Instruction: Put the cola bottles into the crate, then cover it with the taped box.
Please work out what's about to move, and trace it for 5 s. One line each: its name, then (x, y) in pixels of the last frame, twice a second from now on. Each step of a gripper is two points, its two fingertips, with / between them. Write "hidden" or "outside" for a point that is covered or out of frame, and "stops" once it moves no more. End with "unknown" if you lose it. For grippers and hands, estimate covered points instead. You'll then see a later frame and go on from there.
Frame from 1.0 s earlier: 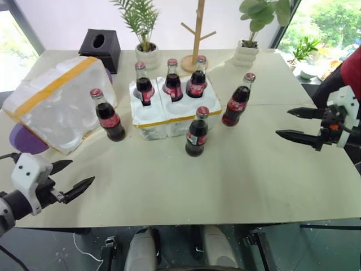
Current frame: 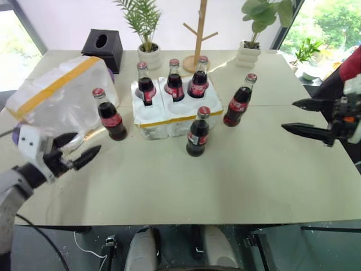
glass cola bottle: (109, 117) (110, 110) (111, 102) (116, 69) (146, 92) (149, 104) (152, 104) (149, 104) stops
glass cola bottle: (198, 133) (198, 133) (198, 133) (198, 133) (198, 133) (198, 133) (198, 133) (198, 133) (197, 131) (196, 64) (180, 98)
left gripper: (78, 133)/(102, 145) (91, 114)/(112, 125) (108, 103)/(125, 114) (125, 71)/(141, 81) (150, 89)/(162, 103) (153, 92)/(166, 110) (148, 103)/(161, 123) (149, 118)/(158, 142) (147, 120)/(156, 147) (139, 111)/(150, 135) (139, 108)/(152, 133)
right gripper: (292, 104)/(281, 125) (280, 104)/(274, 130) (272, 103)/(267, 131) (264, 102)/(260, 132) (263, 104)/(257, 130) (259, 107)/(250, 131) (238, 114)/(228, 136) (216, 121)/(202, 138) (201, 124)/(184, 134) (199, 61)/(178, 71) (182, 98)/(166, 108)

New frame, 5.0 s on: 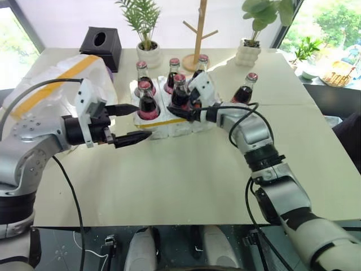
glass cola bottle: (238, 102) (238, 102) (238, 102) (234, 90) (229, 62) (219, 72) (212, 85) (206, 95) stops
white foam box with yellow tape: (61, 104) (61, 104) (61, 104) (61, 104) (61, 104) (61, 104) (61, 104) (61, 104) (61, 104) (59, 103) (63, 96)
left gripper: (139, 108)/(152, 133) (146, 103)/(159, 129) (154, 100)/(166, 125) (155, 99)/(167, 124) (153, 100)/(165, 125) (143, 99)/(156, 124) (122, 97)/(136, 123) (80, 102)/(97, 129) outside (18, 125)/(38, 143) (20, 124)/(34, 133)
right gripper: (182, 98)/(166, 108) (206, 95)/(187, 108) (233, 98)/(215, 107) (237, 87)/(222, 94) (233, 59)/(217, 66) (227, 63)/(211, 72) (231, 64)/(215, 79) (246, 58)/(234, 80) (241, 59)/(236, 88) (248, 53)/(241, 84) (254, 55)/(244, 85)

